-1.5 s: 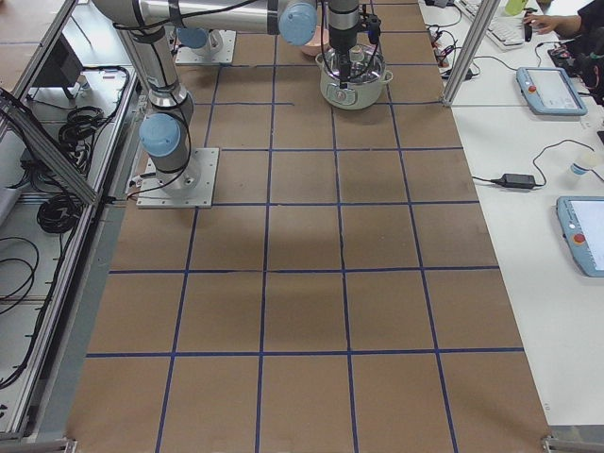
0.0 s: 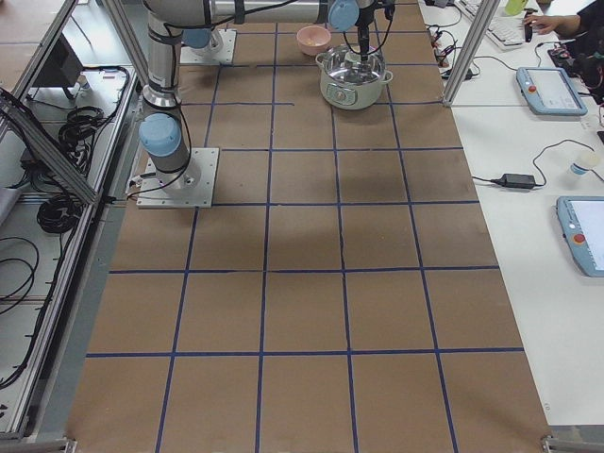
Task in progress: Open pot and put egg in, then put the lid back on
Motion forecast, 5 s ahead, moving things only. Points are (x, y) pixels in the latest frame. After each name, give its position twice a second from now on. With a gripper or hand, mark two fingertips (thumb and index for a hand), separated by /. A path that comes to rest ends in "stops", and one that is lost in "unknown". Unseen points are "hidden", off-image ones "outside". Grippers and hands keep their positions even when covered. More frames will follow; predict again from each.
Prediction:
glass pot lid: (354, 63) (354, 63) (354, 63) (354, 63) (355, 64) (356, 64) (351, 67) (344, 71) (339, 77) (333, 82) (333, 84)
robot's left gripper: outside/(315, 10) (316, 8)/(314, 19) (318, 20)/(315, 31) (320, 24)/(315, 35) (321, 27)/(315, 38) (319, 32)/(311, 42) (315, 31)/(308, 42) (315, 34)/(308, 44) (317, 36)/(309, 46) stops
robot's right gripper: (363, 42)/(364, 60) (362, 39)/(362, 58) (359, 37)/(357, 56) (358, 39)/(356, 56) (357, 48)/(356, 59) (358, 51)/(358, 60) (358, 42)/(357, 52) (355, 50)/(354, 60) (340, 62)/(340, 73) (336, 67)/(336, 78) (336, 68)/(336, 79)

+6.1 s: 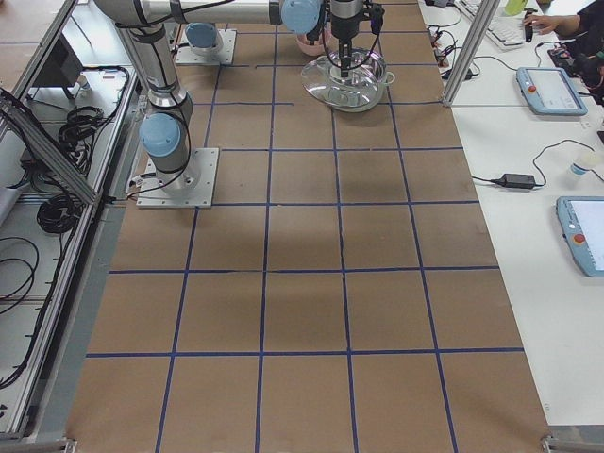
glass pot lid: (341, 82) (341, 82) (341, 82) (341, 82) (340, 82) (339, 82) (338, 83) (338, 85) (339, 90) (341, 97) (341, 97)
robot's left gripper: (316, 40)/(312, 46) (315, 39)/(309, 47) (312, 41)/(307, 48) (311, 43)/(307, 48) (312, 41)/(309, 46) (315, 36)/(312, 42) (324, 20)/(322, 25) (334, 19)/(334, 25) (347, 32)/(348, 37) (355, 45)/(356, 52) (358, 52)/(359, 60)
robot's right gripper: (345, 65)/(345, 76) (345, 65)/(345, 76) (345, 66)/(345, 77) (345, 66)/(345, 77) (344, 66)/(345, 77) (343, 66)/(344, 77) (343, 67)/(343, 78) (343, 69)/(343, 80) (344, 73)/(345, 85) (346, 80)/(346, 92) (346, 80)/(346, 92)

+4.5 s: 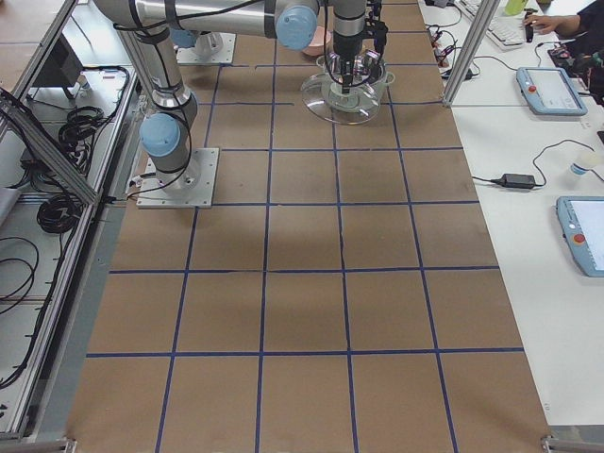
glass pot lid: (341, 97) (341, 97) (341, 97) (340, 98) (340, 98) (343, 85) (349, 65) (354, 59) stops
person's hand: (531, 26)/(523, 21) (531, 26)/(523, 21) (531, 26)/(523, 21) (532, 26)/(523, 21) (532, 26)/(524, 21) (534, 20)/(526, 16) (538, 11)/(530, 8) (535, 14)/(527, 12) (532, 19)/(522, 18) stops
robot's left gripper: (355, 45)/(356, 52) (358, 52)/(359, 60) (357, 57)/(357, 65) (359, 54)/(360, 62) (362, 31)/(362, 47) outside/(344, 9) outside outside outside outside outside
robot's right gripper: (346, 80)/(346, 92) (346, 80)/(346, 92) (346, 80)/(346, 92) (346, 80)/(346, 92) (344, 81)/(345, 93) (345, 77)/(345, 88) (352, 52)/(352, 63) (361, 38)/(360, 49) stops

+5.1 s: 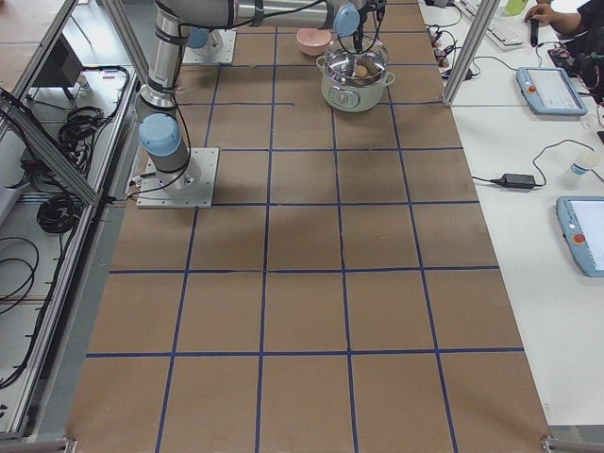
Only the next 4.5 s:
robot's right gripper: (359, 42)/(359, 52) (362, 45)/(361, 55) (363, 45)/(362, 56) (363, 43)/(362, 55) (373, 42)/(373, 55) (378, 60)/(377, 73) (357, 77)/(355, 93) (334, 57)/(334, 78) (325, 58)/(325, 77) (323, 64)/(324, 82)

